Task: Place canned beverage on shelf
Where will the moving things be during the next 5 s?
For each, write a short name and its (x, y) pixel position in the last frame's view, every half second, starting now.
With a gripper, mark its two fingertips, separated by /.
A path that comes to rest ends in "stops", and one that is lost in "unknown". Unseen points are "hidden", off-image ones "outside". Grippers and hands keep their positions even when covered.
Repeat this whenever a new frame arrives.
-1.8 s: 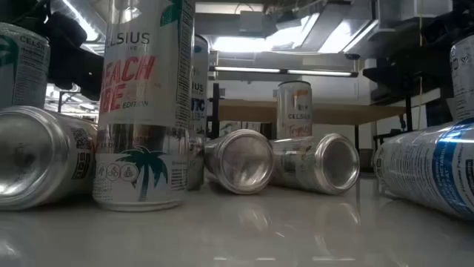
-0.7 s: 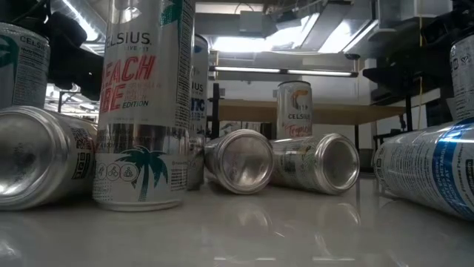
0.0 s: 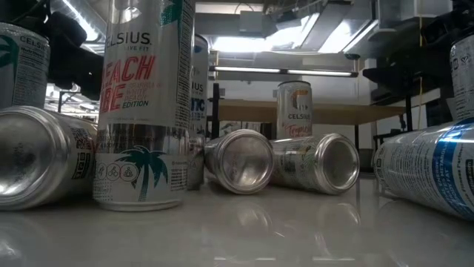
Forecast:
robot's left gripper: (132, 84)/(115, 67) (134, 38)/(119, 12) (146, 38)/(148, 14) (182, 17)/outside (202, 11)/outside (196, 29)/(212, 9) (155, 54)/(175, 41) (144, 80)/(166, 68) (148, 97)/(169, 86) (153, 101)/(173, 92) (157, 116)/(177, 112)
robot's right gripper: (388, 59)/(363, 76) (388, 58)/(363, 75) (388, 58)/(363, 75) (379, 55)/(361, 76) (378, 36)/(362, 64) stops

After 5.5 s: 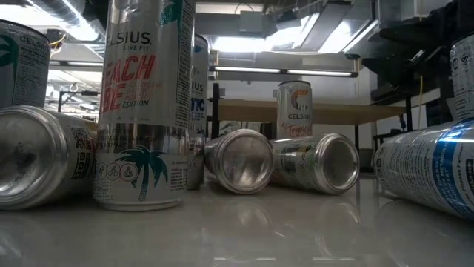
white and peach Celsius can: hidden hidden (207, 22) (230, 55) (235, 72) (235, 76) stops
robot's left gripper: (159, 113)/(173, 110) (171, 63)/(182, 56) (194, 10)/outside (230, 42)/(238, 34) (231, 72)/(239, 66) (234, 72)/(243, 64) (232, 72)/(242, 65) (228, 73)/(239, 69) (229, 73)/(239, 68) stops

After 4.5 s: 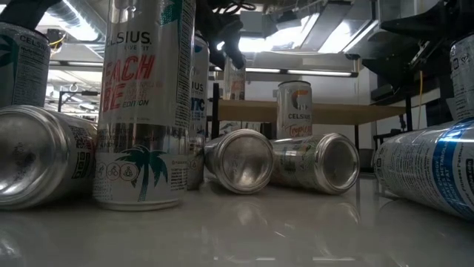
robot's left gripper: (229, 73)/(241, 67) (229, 72)/(242, 66) (228, 55)/(240, 47) (213, 30)/(223, 18) (194, 25)/(200, 9) (175, 26)/(177, 4) (179, 23)/outside stops
robot's right gripper: (379, 28)/(362, 64) (379, 28)/(362, 64) (379, 28)/(362, 64) (380, 25)/(362, 63) (390, 1)/(367, 42) outside/(375, 2) outside outside outside outside/(274, 15) (277, 50)/(282, 68)

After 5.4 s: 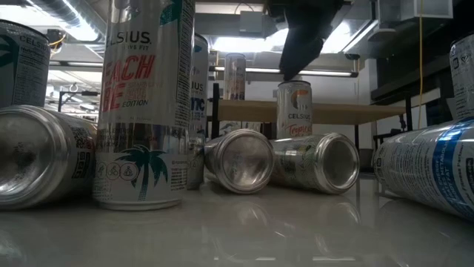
Celsius Tropical Vibe can: (295, 132) (295, 132) (295, 132) (295, 132) (294, 132) (294, 120) (284, 80) (264, 46) (258, 47) (264, 59) (264, 59)
robot's left gripper: (179, 23)/(180, 0) (179, 23)/(180, 0) (179, 23)/(180, 0) (179, 23)/(180, 0) (179, 23)/(180, 0) (179, 23)/(180, 0) (179, 23)/(180, 0) (179, 23)/(180, 0) (183, 26)/(185, 3) (215, 32)/(223, 13) (234, 56)/(247, 43)
robot's right gripper: (280, 71)/(286, 81) (282, 89)/(288, 95) (287, 103)/(292, 106) (288, 104)/(292, 107) (288, 104)/(291, 106) (289, 102)/(292, 106) (279, 46)/(282, 59) (259, 3)/(264, 20) (260, 24)/(265, 35) (264, 38)/(270, 45) (264, 38)/(269, 45)

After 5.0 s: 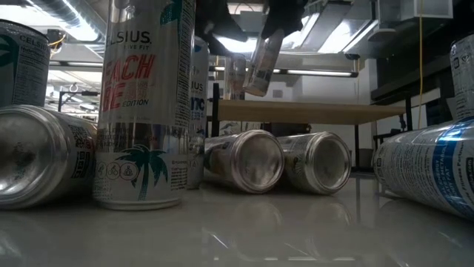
Celsius Tropical Vibe can: (264, 59) (259, 55) (254, 51) (250, 47) (250, 47) (248, 47) (245, 47) (241, 47) (235, 58) (238, 67) (238, 69)
robot's left gripper: (234, 56)/(247, 43) (246, 52)/(261, 39) (248, 53)/(262, 41) (249, 52)/(264, 39) (252, 50)/(261, 41) (250, 52)/(260, 44) (245, 57)/(255, 50) (242, 52)/(250, 42) (235, 60)/(242, 51) (239, 70)/(247, 62) (239, 75)/(247, 68)
robot's right gripper: (264, 38)/(269, 45) (264, 35)/(269, 45) (261, 28)/(265, 40) (253, 19)/(256, 31) (252, 17)/(257, 32) (255, 14)/(260, 29) (272, 27)/(280, 37) (275, 49)/(283, 56) (258, 48)/(268, 55) (255, 56)/(266, 63) (255, 55)/(265, 62)

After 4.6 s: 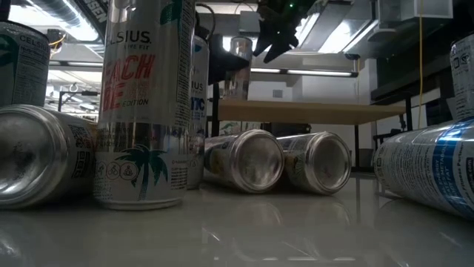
robot's left gripper: (239, 72)/(246, 64) (239, 76)/(247, 68) (238, 77)/(247, 68) (238, 77)/(247, 69) (237, 78)/(248, 68) (239, 78)/(249, 65) (236, 80)/(246, 68) (220, 80)/(229, 66) (198, 64)/(204, 46) (190, 61)/(194, 30) (164, 81)/(178, 47)
robot's right gripper: (255, 56)/(266, 63) (255, 55)/(265, 62) (254, 54)/(264, 62) (254, 54)/(264, 62) (255, 54)/(265, 62) (259, 57)/(268, 65) (269, 48)/(278, 56) (277, 28)/(285, 38) (279, 4)/(283, 21) outside outside/(296, 12)

